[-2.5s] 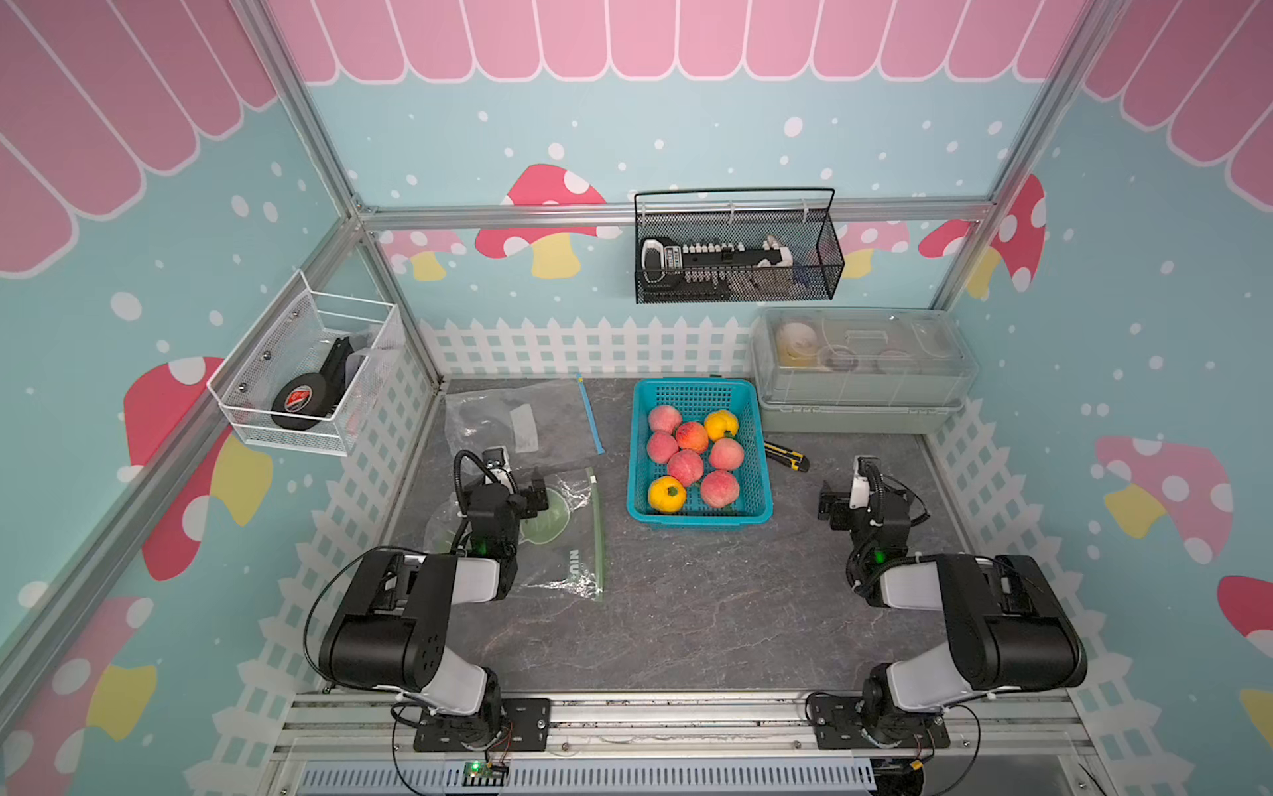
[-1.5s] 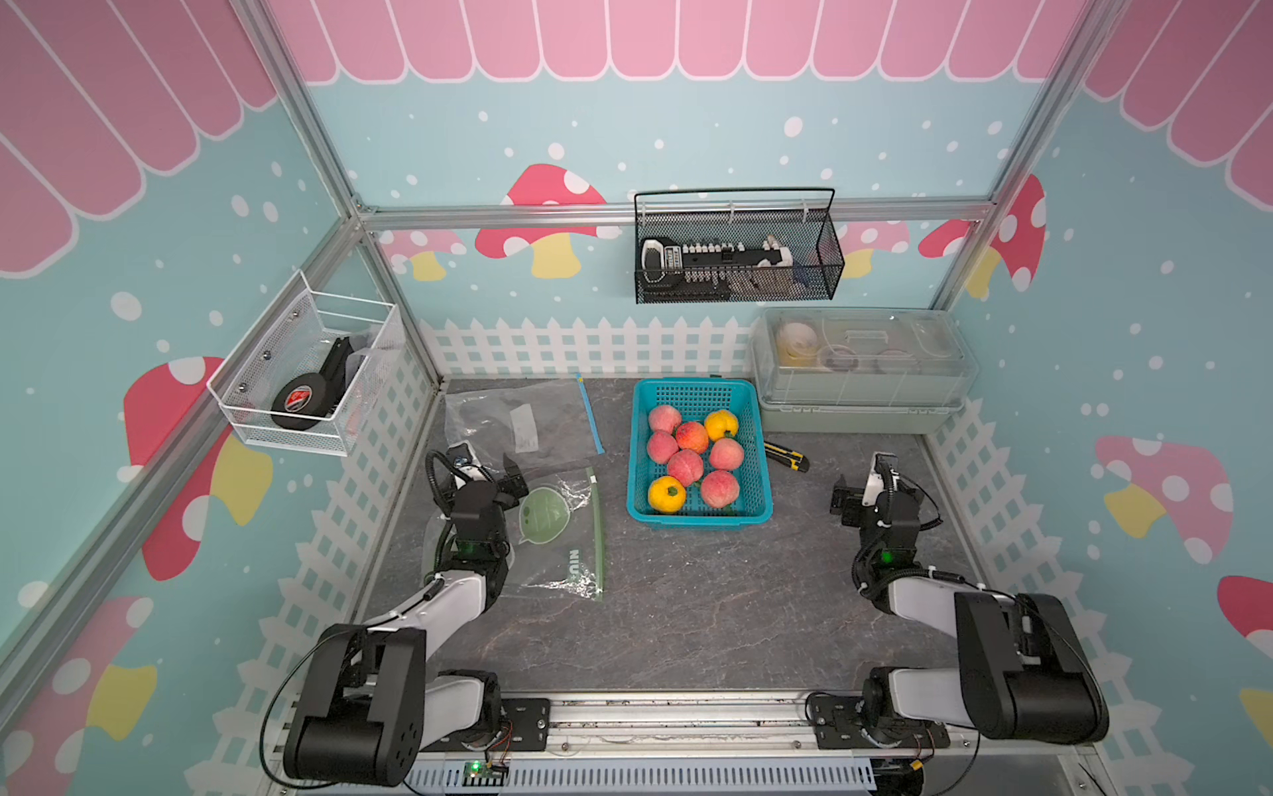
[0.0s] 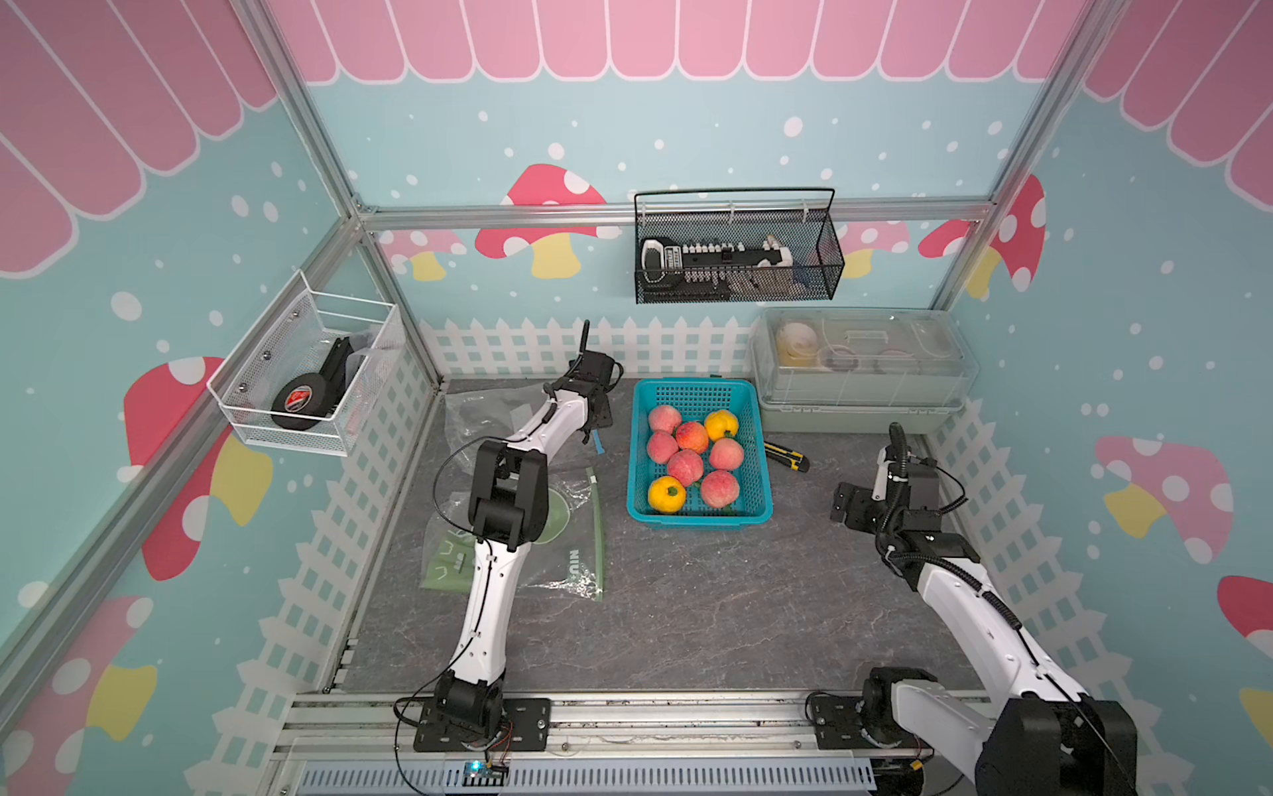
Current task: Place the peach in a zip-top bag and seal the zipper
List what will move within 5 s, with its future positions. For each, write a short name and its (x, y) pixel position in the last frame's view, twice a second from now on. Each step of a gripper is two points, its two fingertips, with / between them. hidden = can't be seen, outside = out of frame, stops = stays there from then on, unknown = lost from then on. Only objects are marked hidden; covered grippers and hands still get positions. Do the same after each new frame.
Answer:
robot's left gripper: (571, 420)/(597, 416) (574, 429)/(596, 425) (584, 430)/(591, 429) (589, 430)/(589, 430) (584, 435)/(584, 435) (571, 390)/(572, 390) (564, 443)/(583, 440) (560, 444)/(584, 440) (567, 446)/(582, 444) (570, 449)/(581, 446) (596, 452)/(596, 452)
robot's right gripper: (837, 493)/(888, 505) (832, 493)/(882, 505) (829, 493)/(878, 506) (830, 492)/(879, 504) (828, 488)/(877, 500) (821, 483)/(868, 494) (819, 485)/(866, 496) (819, 483)/(866, 494) (820, 481)/(867, 492) (825, 468)/(874, 478) (826, 465)/(875, 475)

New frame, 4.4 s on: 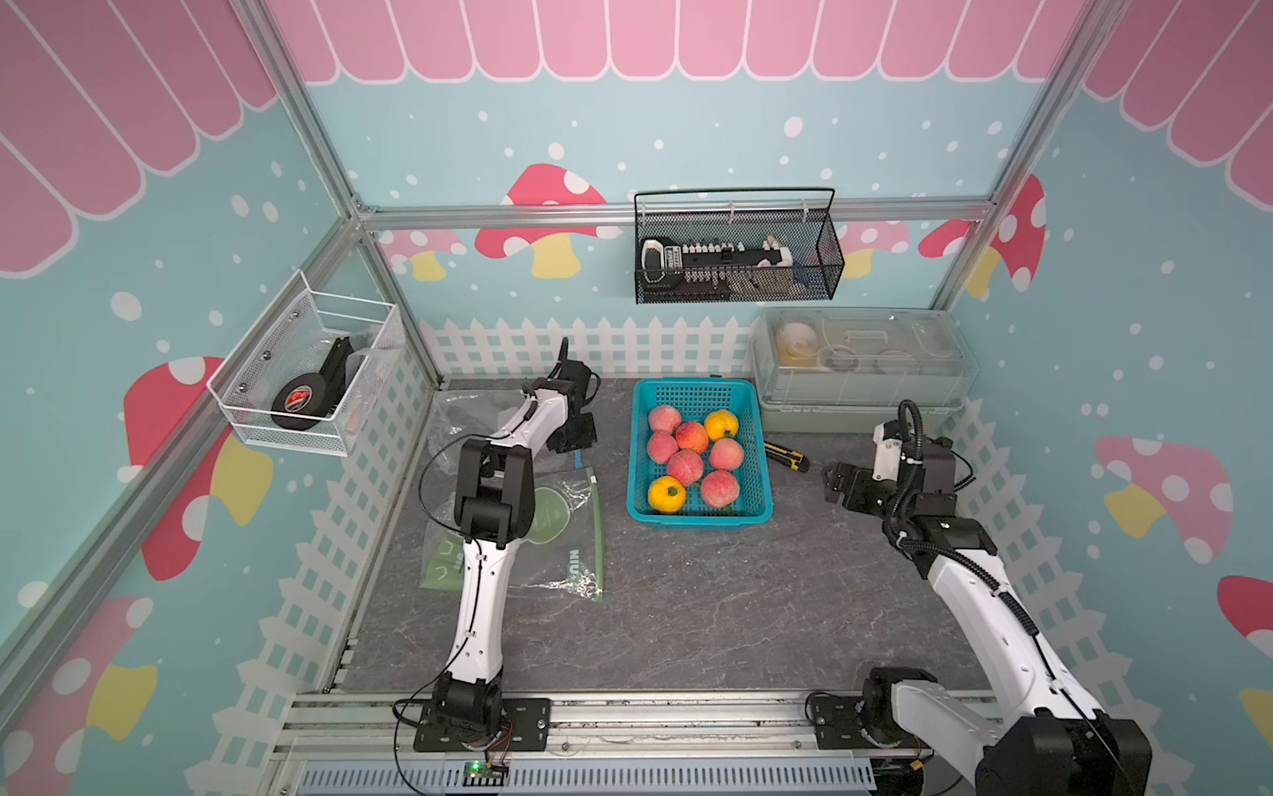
robot's left gripper: (569, 448)/(582, 446) (587, 451)/(589, 450) (608, 453)/(608, 453) (589, 439)/(608, 438) (576, 436)/(608, 433) (573, 441)/(606, 437) (577, 447)/(608, 446) (590, 449)/(604, 448) (596, 448)/(596, 448) (582, 417)/(582, 417) (575, 415)/(576, 415)
robot's right gripper: (824, 470)/(872, 481) (826, 464)/(875, 474) (827, 466)/(876, 476) (827, 465)/(876, 476) (826, 465)/(875, 476) (826, 465)/(874, 476) (825, 465)/(873, 476) (825, 465)/(873, 475) (825, 465)/(873, 476) (816, 460)/(861, 471) (738, 453)/(773, 454)

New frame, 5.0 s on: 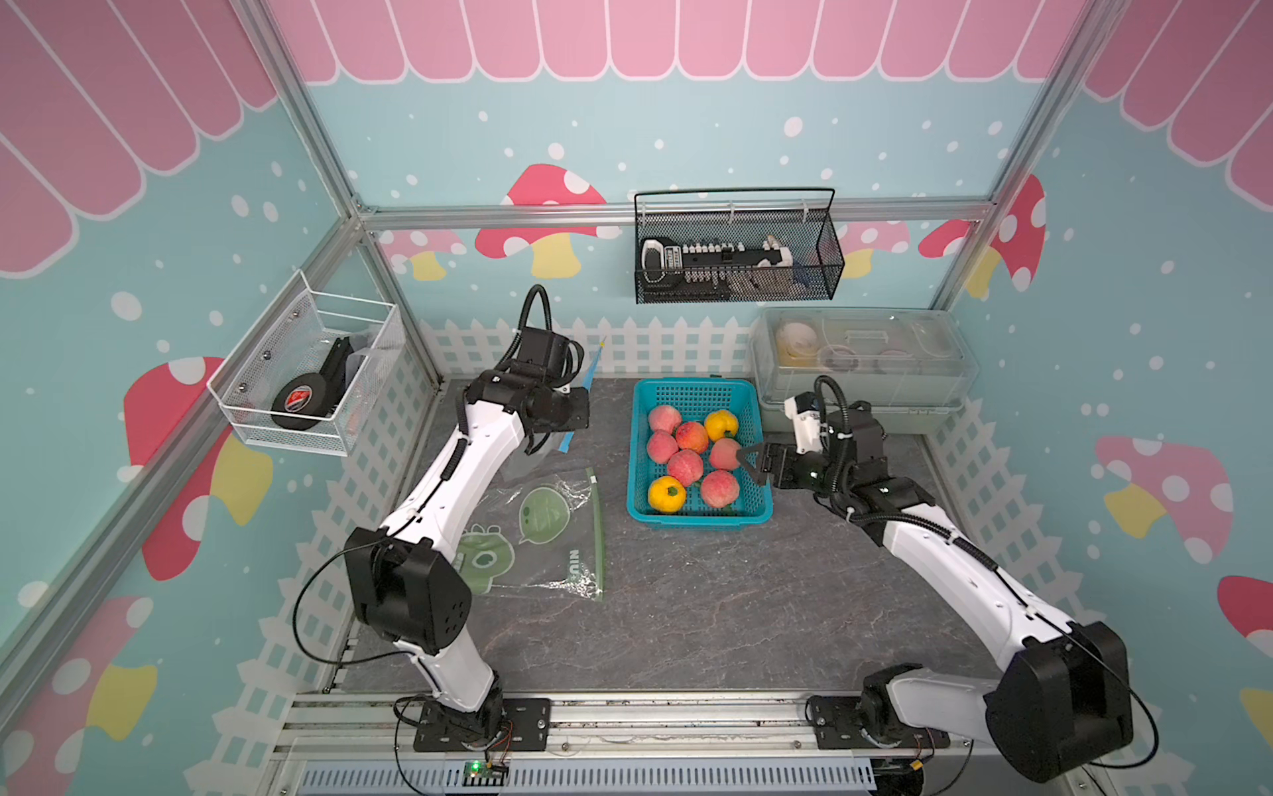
clear zip-top bag with blue zipper: (521, 418) (550, 447) (562, 469) stops
robot's left gripper: (575, 415)/(576, 415) (597, 445)/(597, 445) (601, 442)/(601, 442) (610, 484)/(639, 492) (592, 491)/(624, 505) (590, 496)/(615, 510) (606, 479)/(606, 480) (613, 476)/(613, 476) stops
robot's right gripper: (738, 453)/(773, 454) (636, 423)/(653, 425) (627, 426)/(640, 429) (670, 429)/(687, 432) (682, 434)/(699, 437) (682, 435)/(698, 438) (669, 432)/(685, 435) (625, 417)/(637, 420) stops

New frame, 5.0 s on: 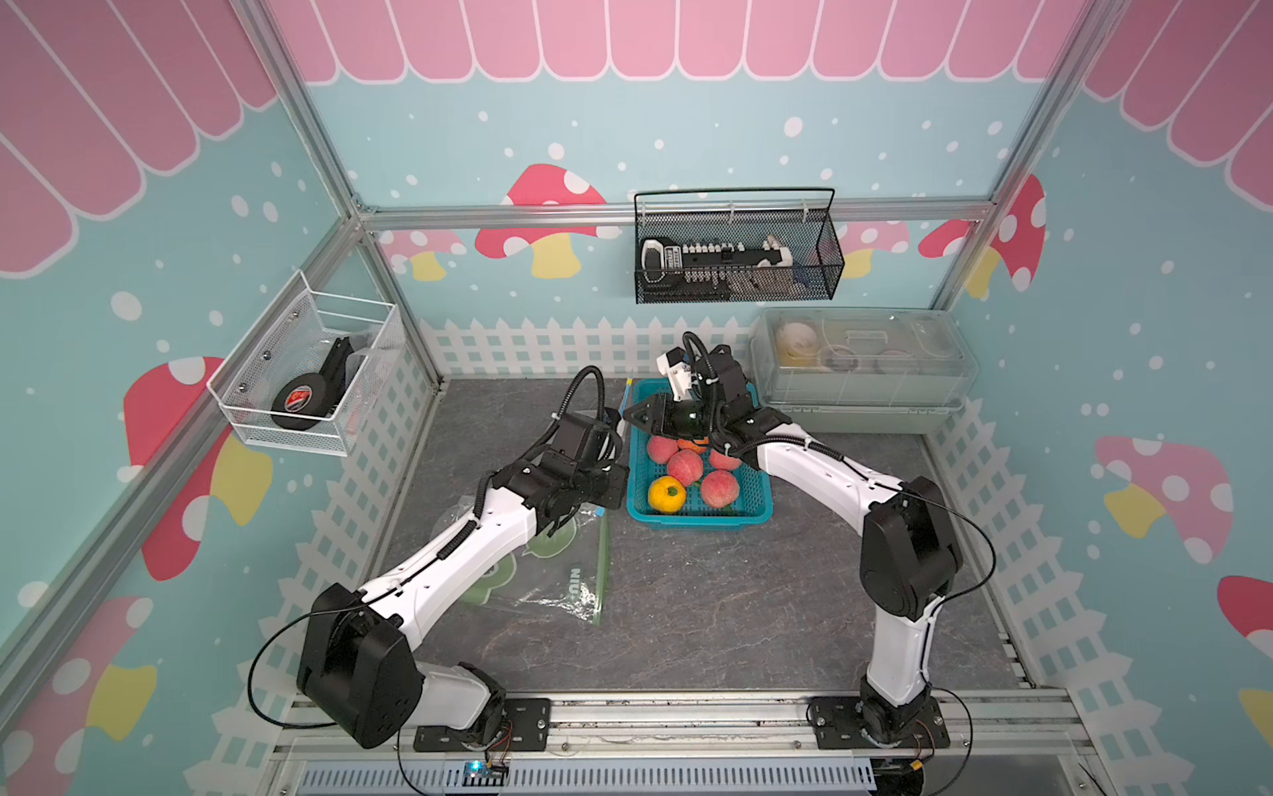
robot's left gripper: (618, 477)/(619, 477) (616, 476)/(617, 476) (616, 476)/(616, 476) (617, 477)/(618, 477) (617, 477)/(618, 477) (618, 476)/(619, 477) (620, 479)/(621, 479) (621, 482)/(621, 482) (585, 453)/(611, 457) stops

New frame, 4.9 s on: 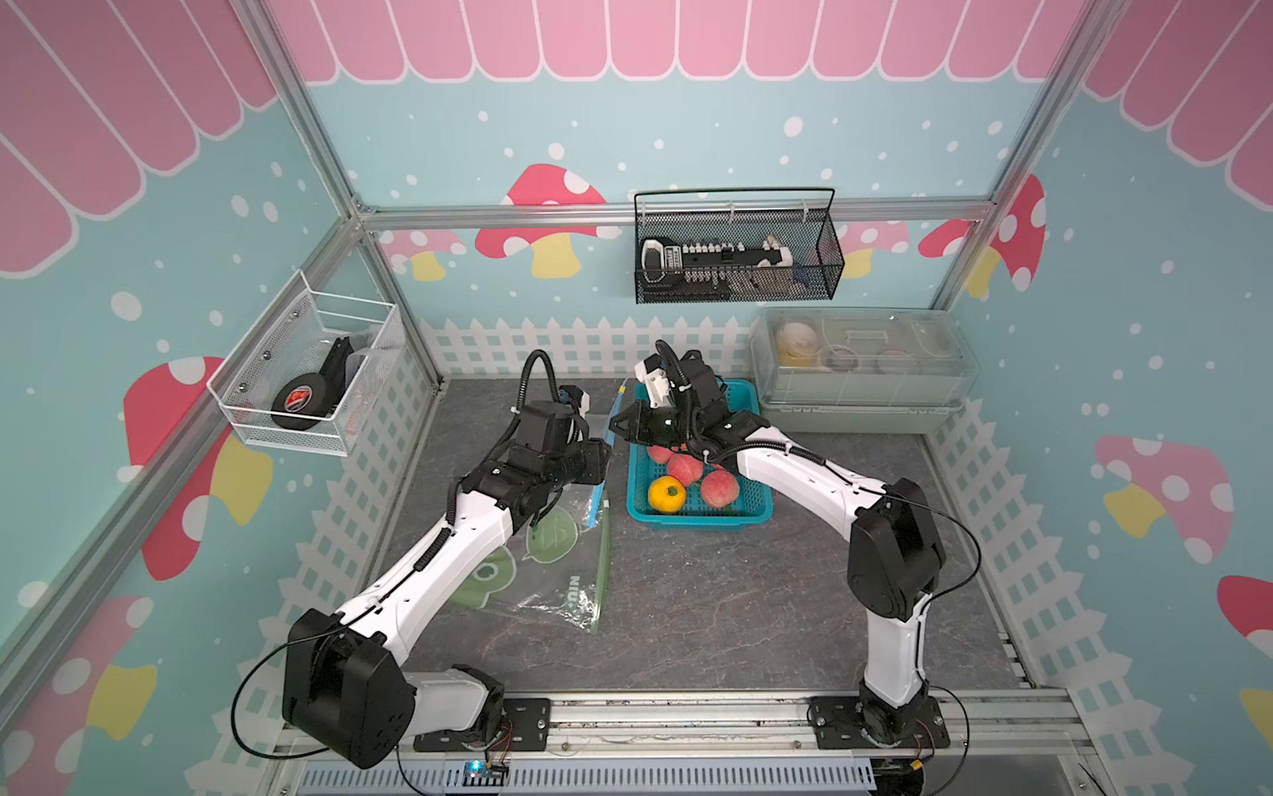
robot's left gripper: (588, 449)/(610, 450) (592, 451)/(592, 451) (574, 436)/(574, 436) (593, 444)/(593, 444) (567, 431)/(568, 431) (554, 431)/(554, 431) (570, 439)/(570, 439) (578, 437)/(579, 437) stops
robot's right gripper: (608, 423)/(609, 424) (611, 427)/(612, 428) (625, 423)/(626, 423) (599, 441)/(614, 440) (618, 440)/(637, 438) (630, 430)/(649, 425) (611, 456)/(633, 450) (669, 415)/(694, 413) (673, 453)/(704, 447) (669, 463)/(694, 457) (675, 441)/(700, 439)

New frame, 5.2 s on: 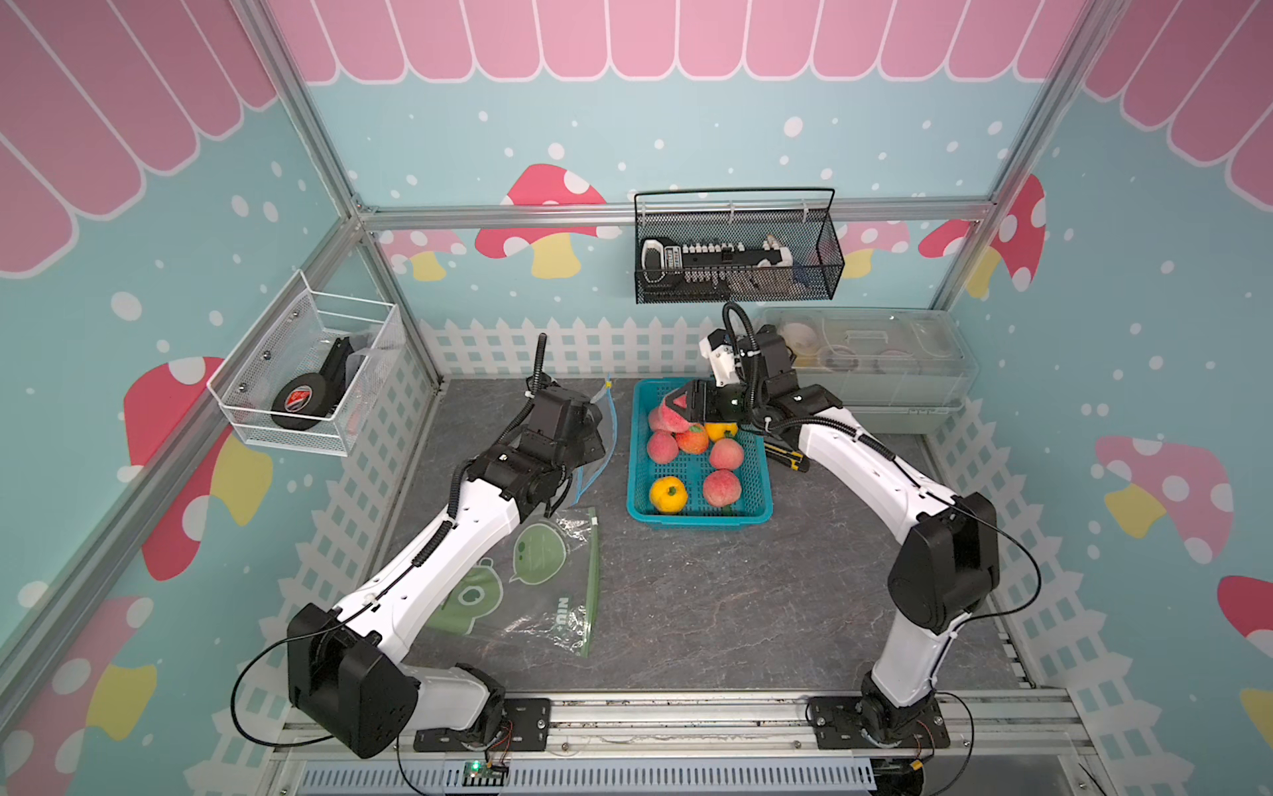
pink peach: (676, 412) (625, 400) (619, 424) (595, 444) (555, 468) stops
yellow fruit: (668, 496) (668, 496) (668, 496) (668, 496) (668, 496) (668, 496) (668, 496) (670, 475) (668, 424) (630, 412) (617, 414)
robot's left gripper: (582, 433)/(582, 433) (594, 421)/(594, 421) (596, 414)/(597, 413) (597, 412)/(598, 412) (584, 414)/(584, 414) (584, 415)/(584, 415) (584, 416)/(584, 416) (584, 417)/(585, 416) (587, 418)/(587, 418) stops
robot's right gripper: (668, 401)/(691, 402) (622, 385)/(635, 391) (608, 409)/(626, 413) (602, 413)/(633, 411) (653, 402)/(688, 399) (663, 471)/(700, 463) (654, 495)/(686, 488) (653, 496)/(678, 491) (658, 423)/(679, 422) (608, 406)/(623, 407) (600, 411)/(624, 410)

